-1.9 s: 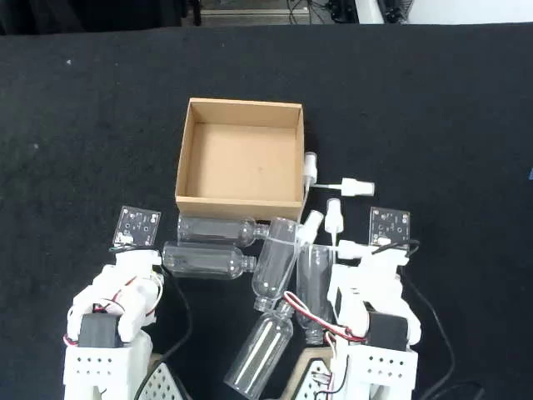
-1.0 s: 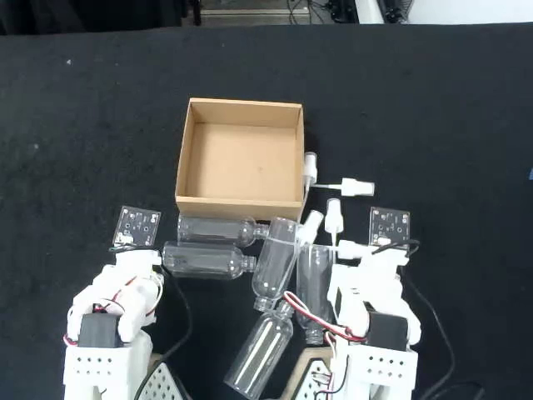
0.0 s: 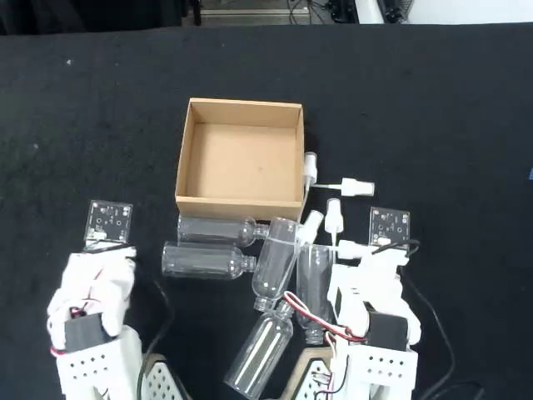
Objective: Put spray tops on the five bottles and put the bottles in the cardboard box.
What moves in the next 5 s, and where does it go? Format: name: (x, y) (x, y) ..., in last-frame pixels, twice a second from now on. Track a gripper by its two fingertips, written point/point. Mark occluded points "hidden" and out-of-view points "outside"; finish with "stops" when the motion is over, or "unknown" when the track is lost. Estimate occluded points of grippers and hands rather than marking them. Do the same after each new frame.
clear plastic bottle: (207, 261) (207, 261) (207, 261) (207, 261) (207, 261) (207, 261) (203, 257) (180, 257) (162, 241) (158, 229) (158, 228)
left gripper: (115, 266)/(123, 267) (122, 253)/(156, 262) (150, 246)/(186, 269) (161, 252)/(187, 290) (172, 247)/(194, 290) (187, 238)/(213, 275) (185, 248)/(207, 285) (163, 259)/(188, 287) (148, 241)/(186, 258) (133, 223)/(177, 232) (115, 216)/(161, 221)

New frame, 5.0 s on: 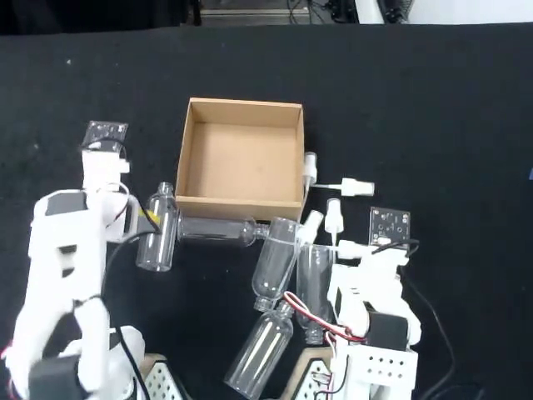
clear plastic bottle: (158, 228) (153, 221) (153, 219) (150, 221) (133, 222) (122, 223) (111, 223) hidden hidden hidden (2, 282)
left gripper: (115, 216)/(161, 221) (89, 207)/(138, 208) (82, 196)/(129, 197) (118, 190)/(163, 196) (105, 200)/(150, 205) (99, 198)/(144, 202) (93, 197)/(138, 200) (60, 223)/(94, 223) (27, 250)/(50, 245) (0, 278)/(17, 270) (0, 295)/(23, 287)

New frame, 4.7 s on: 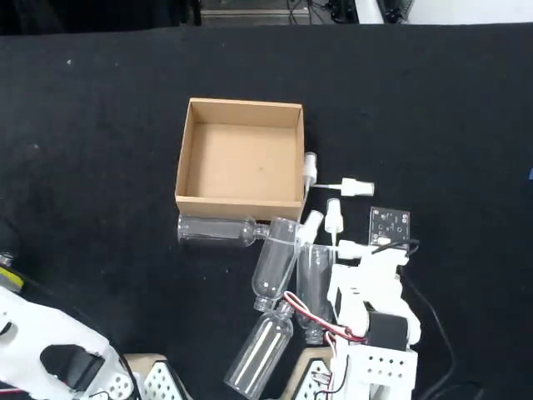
clear plastic bottle: (2, 283) (2, 282) (1, 280) (5, 265) (32, 229) (90, 210) (108, 204) (115, 220) stops
clear plastic bottle: (222, 231) (222, 231) (222, 231) (222, 231) (222, 231) (222, 231) (222, 231) (222, 233) (220, 240) stops
left gripper: (0, 292)/(22, 283) (0, 297)/(23, 289) (0, 293)/(17, 287) (1, 270)/(20, 266) (18, 218)/(59, 225) (72, 184)/(113, 181) (87, 177)/(126, 169) (93, 191)/(132, 183) (94, 195)/(133, 187) stops
right gripper: (366, 271)/(375, 271) (358, 270)/(367, 270) (347, 258)/(369, 252) (353, 196)/(390, 189) (317, 165)/(356, 160) (304, 183)/(340, 179) (300, 191)/(334, 185) (304, 193)/(334, 184) (309, 196)/(337, 183) (327, 186)/(361, 178) (340, 179)/(367, 185)

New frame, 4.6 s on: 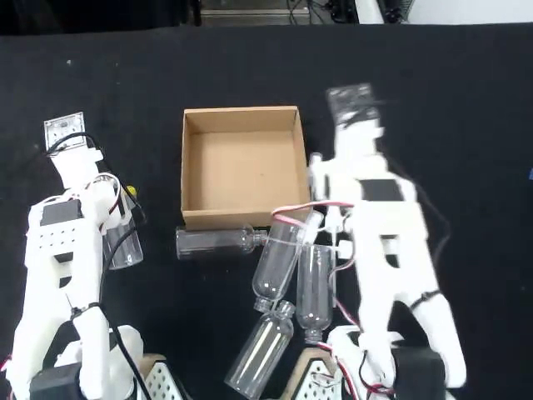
white spray top: hidden hidden (348, 187) (349, 189) (381, 157) hidden hidden hidden hidden hidden (441, 179)
right gripper: (331, 183)/(366, 177) (342, 178)/(368, 187) (352, 174)/(369, 196) (357, 179)/(367, 198) (393, 147)/(402, 163) (430, 159)/(444, 170) (454, 173)/(472, 180) (462, 187)/(479, 197) (465, 195)/(482, 205) (456, 191)/(474, 200) (440, 147)/(461, 151)

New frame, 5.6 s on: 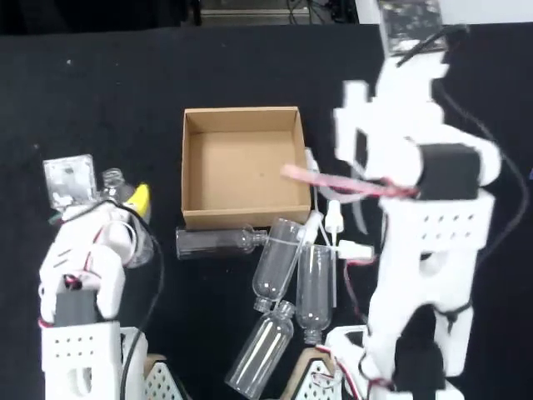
clear plastic bottle: (127, 219) (142, 201) (142, 184) (146, 173) (170, 174) (179, 178) (190, 182) stops
white spray top: (356, 133) (244, 71) (237, 61) (232, 57) (229, 60) (212, 69) (190, 88) (187, 96) (190, 115) (189, 154) (188, 156)
left gripper: (102, 191)/(145, 184) (122, 178)/(167, 177) (119, 157)/(165, 156) (121, 143)/(168, 142) (147, 144)/(195, 149) (161, 149)/(208, 155) (176, 151)/(222, 161) stops
right gripper: (343, 108)/(370, 107) (223, 63)/(259, 55) (214, 54)/(254, 45) (208, 53)/(250, 42) (205, 54)/(249, 44) (188, 65)/(231, 52) (165, 87)/(208, 70) (163, 96)/(203, 75) (165, 112)/(201, 88) (179, 121)/(207, 99) (279, 95)/(309, 84)

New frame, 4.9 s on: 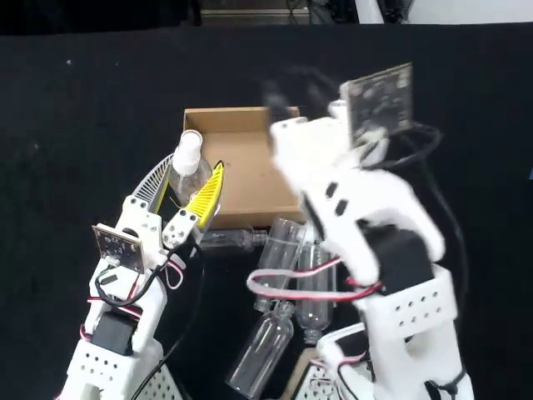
clear plastic bottle: (191, 183) (191, 183) (187, 176) (177, 151) (167, 127) (193, 127) (194, 125) (194, 123) (193, 131) stops
white spray top: (188, 156) (188, 156) (185, 145) (172, 116) (160, 87) (190, 89) (192, 88) (192, 86) (191, 95) stops
left gripper: (176, 152)/(222, 162) (176, 152)/(222, 162) (171, 146)/(217, 154) (158, 122)/(204, 126) (145, 97)/(192, 98) (176, 98)/(217, 101) (178, 98)/(217, 100) (179, 94)/(216, 97) (178, 100)/(214, 102) stops
right gripper: (267, 83)/(303, 70) (326, 142)/(334, 141) (326, 153)/(332, 152) (335, 151)/(341, 151) (345, 150)/(351, 149) stops

